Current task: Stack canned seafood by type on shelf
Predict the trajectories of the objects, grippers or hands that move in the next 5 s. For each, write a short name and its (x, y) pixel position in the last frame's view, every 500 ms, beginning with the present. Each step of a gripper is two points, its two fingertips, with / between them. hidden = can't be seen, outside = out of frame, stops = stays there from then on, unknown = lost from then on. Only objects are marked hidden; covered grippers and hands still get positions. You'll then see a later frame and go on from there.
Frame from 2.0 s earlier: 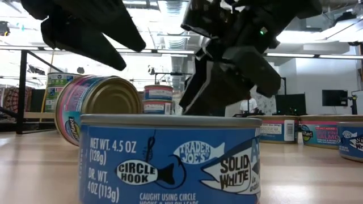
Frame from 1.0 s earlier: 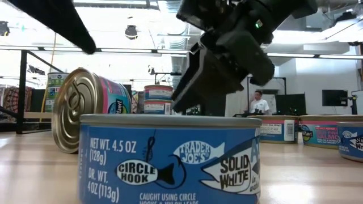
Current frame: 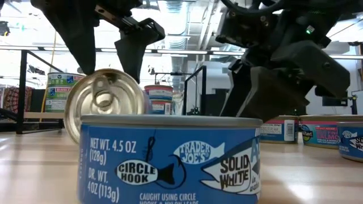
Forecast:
pink and teal salmon can: (107, 111) (112, 111) (117, 111) (119, 108) (110, 93) (101, 79) (102, 64) (139, 48) (158, 47) (158, 67) (159, 73)
robot's left gripper: (129, 83)/(89, 73) (136, 84)/(112, 76) (147, 87)/(130, 67) (151, 85)/(131, 65) (140, 85)/(111, 73) (117, 106)/(96, 103) (122, 53)/(106, 43) (151, 33)/(150, 25) (161, 50)/(161, 41) (158, 68)/(158, 58) (160, 78)/(160, 68)
robot's right gripper: (236, 135)/(224, 123) (234, 134)/(224, 122) (243, 136)/(229, 123) (245, 106)/(232, 98) (244, 102)/(233, 93) (244, 101)/(233, 93) (248, 64)/(238, 62) (231, 56)/(222, 65) (230, 71)/(220, 77) (227, 32)/(223, 40) (234, 21)/(231, 31)

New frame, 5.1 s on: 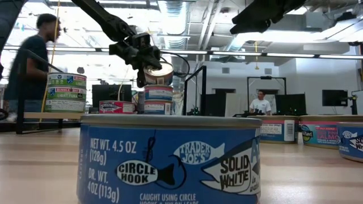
teal yellowfin tuna can: hidden hidden hidden hidden hidden hidden hidden hidden hidden (155, 120) (143, 112)
robot's left gripper: (160, 78)/(160, 68) (159, 82)/(161, 70) (158, 86)/(160, 70) (162, 69)/(162, 57) (165, 27)/(160, 24) (155, 41)/(148, 33) (150, 71)/(153, 79) (150, 96)/(156, 112) (151, 108)/(153, 126) (142, 113)/(141, 133) (133, 120)/(132, 139)
robot's right gripper: (233, 23)/(230, 32) (230, 27)/(229, 36) (228, 33)/(226, 40) (228, 32)/(226, 40) (232, 37)/(230, 45) (221, 30)/(220, 42) (176, 54)/(183, 65) (194, 54)/(202, 64) (220, 63)/(222, 71) (236, 75)/(237, 80) (213, 58)/(218, 68)

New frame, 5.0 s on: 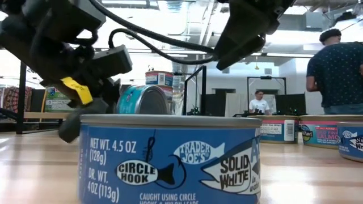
teal yellowfin tuna can: (143, 112) (138, 111) (139, 112) (141, 112) (144, 112) (140, 87) (123, 25) (117, 61) (116, 85) (115, 89) (114, 93)
robot's left gripper: (133, 120)/(132, 139) (97, 99)/(90, 102) (117, 76)/(121, 67) (139, 86)/(154, 82) (135, 107)/(150, 104) (142, 103)/(144, 108) (122, 17)/(123, 18) (120, 47)/(116, 55) (116, 78)/(110, 85) (119, 82)/(114, 89) (114, 89)/(107, 100)
robot's right gripper: (213, 58)/(218, 68) (213, 61)/(218, 69) (217, 67)/(227, 72) (220, 61)/(229, 68) (224, 59)/(232, 66) (225, 60)/(232, 66) (226, 62)/(233, 67) (224, 61)/(231, 67) (227, 62)/(233, 68) stops

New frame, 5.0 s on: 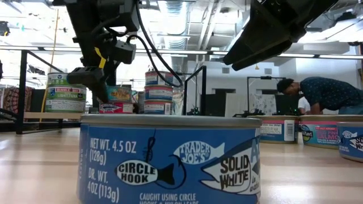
teal yellowfin tuna can: (114, 93) (103, 95) (82, 108) (48, 129) (44, 130) (44, 130) (53, 130) (78, 133) (91, 135) (87, 133) (81, 123)
robot's left gripper: (114, 89)/(107, 100) (117, 76)/(111, 87) (106, 76)/(100, 81) (70, 80)/(43, 82) (40, 103)/outside (22, 106)/outside (28, 123)/outside (93, 115)/(61, 125) (91, 100)/(77, 101) (80, 121)/(75, 119) (75, 124)/(75, 124)
robot's right gripper: (227, 62)/(233, 68) (227, 62)/(233, 68) (228, 62)/(234, 68) (227, 63)/(234, 68) (228, 61)/(234, 68) (225, 58)/(232, 65) (225, 59)/(232, 67) (211, 81)/(216, 85) (211, 71)/(217, 77) (210, 68)/(215, 75) (209, 67)/(215, 75)

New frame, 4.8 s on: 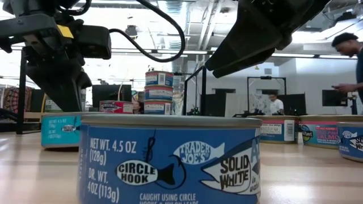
teal yellowfin tuna can: (81, 131) (82, 112) (78, 113) (72, 114) (65, 113) (60, 113) (61, 107) (93, 78) (108, 83) (119, 87) (117, 91)
robot's left gripper: (77, 121)/(76, 120) (71, 129)/(71, 129) (56, 110)/(56, 110) (94, 68)/(88, 67) (100, 96)/(81, 92) (82, 106)/(53, 106) (64, 105)/(49, 105) (106, 69)/(100, 66) (121, 75)/(121, 69) (121, 85)/(121, 79) (115, 94)/(118, 86)
robot's right gripper: (209, 67)/(215, 75) (209, 68)/(215, 75) (209, 67)/(214, 74) (209, 68)/(214, 75) (213, 74)/(218, 80) (216, 77)/(220, 81) (215, 77)/(220, 81) (225, 77)/(226, 81) (220, 77)/(223, 80) stops

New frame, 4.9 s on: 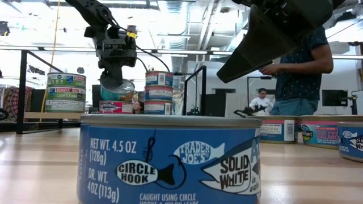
blue solid white tuna can: (170, 163) (170, 163) (170, 163) (170, 163) (169, 162) (170, 162) (163, 161) (158, 161) (160, 162) (221, 124) (240, 109)
robot's left gripper: (117, 91)/(119, 83) (121, 90)/(124, 81) (147, 43)/(144, 39) (109, 48)/(97, 46) (100, 69)/(77, 68) (126, 70)/(110, 65) (122, 69)/(101, 57) (112, 56)/(71, 32) (114, 55)/(74, 28) (120, 59)/(95, 29) (121, 50)/(95, 12)
robot's right gripper: (221, 77)/(223, 80) (220, 77)/(222, 80) (215, 88)/(219, 87) (200, 91)/(196, 93) (228, 76)/(212, 90) (244, 116)/(226, 114) (218, 142)/(220, 131) (223, 75)/(216, 85) (224, 113)/(213, 111) (227, 146)/(228, 135) (242, 163)/(246, 148)

